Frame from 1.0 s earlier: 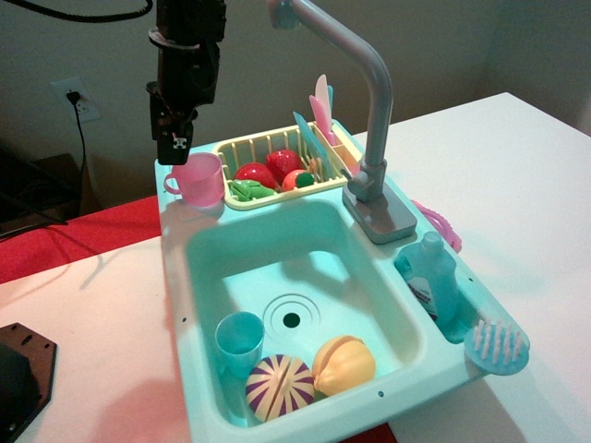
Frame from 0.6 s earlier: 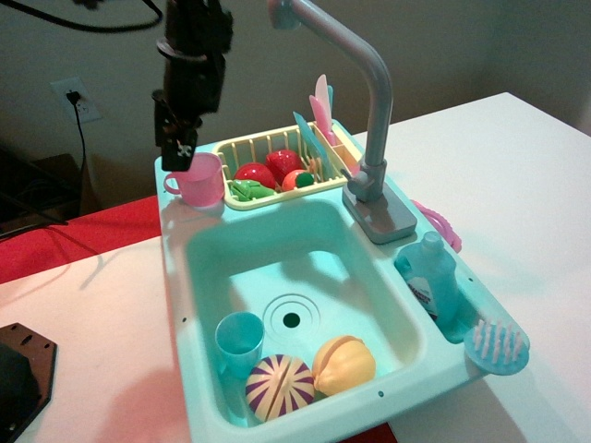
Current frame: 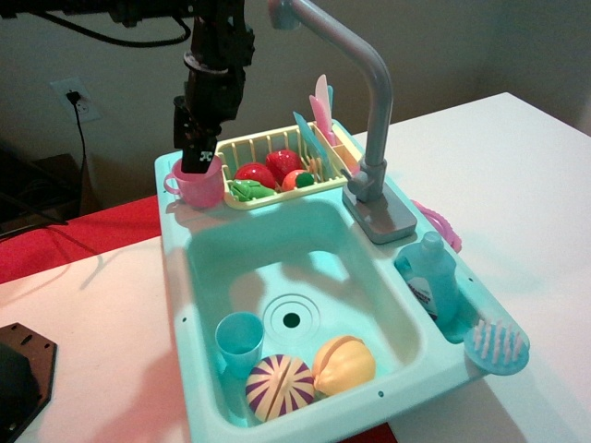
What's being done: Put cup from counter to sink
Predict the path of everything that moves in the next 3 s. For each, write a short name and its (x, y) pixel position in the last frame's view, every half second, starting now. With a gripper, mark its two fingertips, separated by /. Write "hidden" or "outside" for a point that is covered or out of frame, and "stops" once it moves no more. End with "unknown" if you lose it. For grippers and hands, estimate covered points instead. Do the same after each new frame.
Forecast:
pink cup: (198, 180) (194, 183) (189, 185) (202, 194) (243, 211) (263, 241) (273, 265)
black robot gripper: (191, 166)/(196, 174) (187, 172)/(191, 181) (183, 172)/(186, 182) (195, 181)/(199, 191) (235, 197)/(238, 207) (254, 227)/(264, 239) (264, 254)/(283, 269)

